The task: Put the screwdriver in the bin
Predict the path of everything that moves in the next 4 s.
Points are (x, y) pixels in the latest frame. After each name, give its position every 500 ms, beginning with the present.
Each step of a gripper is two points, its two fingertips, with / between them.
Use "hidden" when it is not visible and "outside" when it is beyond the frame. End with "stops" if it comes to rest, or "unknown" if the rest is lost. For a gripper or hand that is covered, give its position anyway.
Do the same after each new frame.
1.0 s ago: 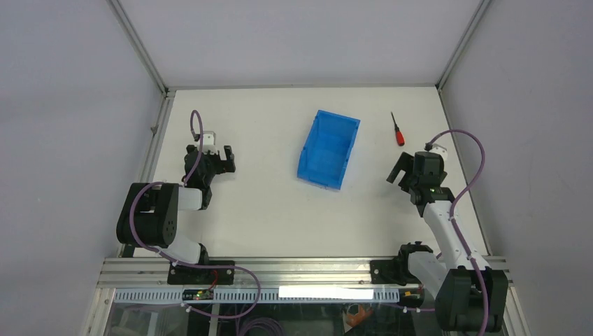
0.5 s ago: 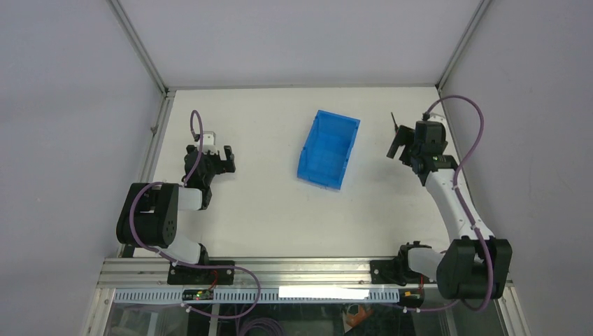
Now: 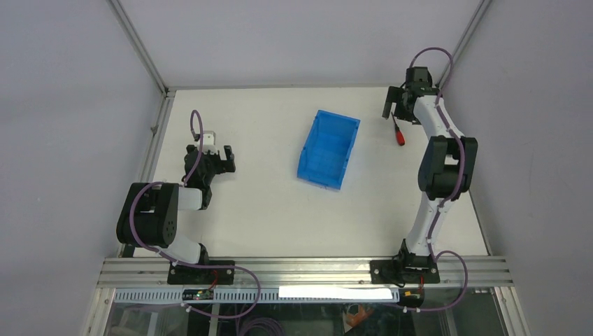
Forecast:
red-handled screwdriver: (397, 129) (397, 128) (405, 122) (399, 99) (341, 112) (328, 145) (324, 150) stops
robot's right gripper: (389, 118)/(414, 122) (390, 136)/(406, 139) (401, 135)/(404, 135) (399, 107)/(404, 108) (334, 122)/(338, 122) (327, 155)/(331, 155) (323, 157)/(329, 157) (319, 123)/(347, 122) (402, 112)/(432, 121)

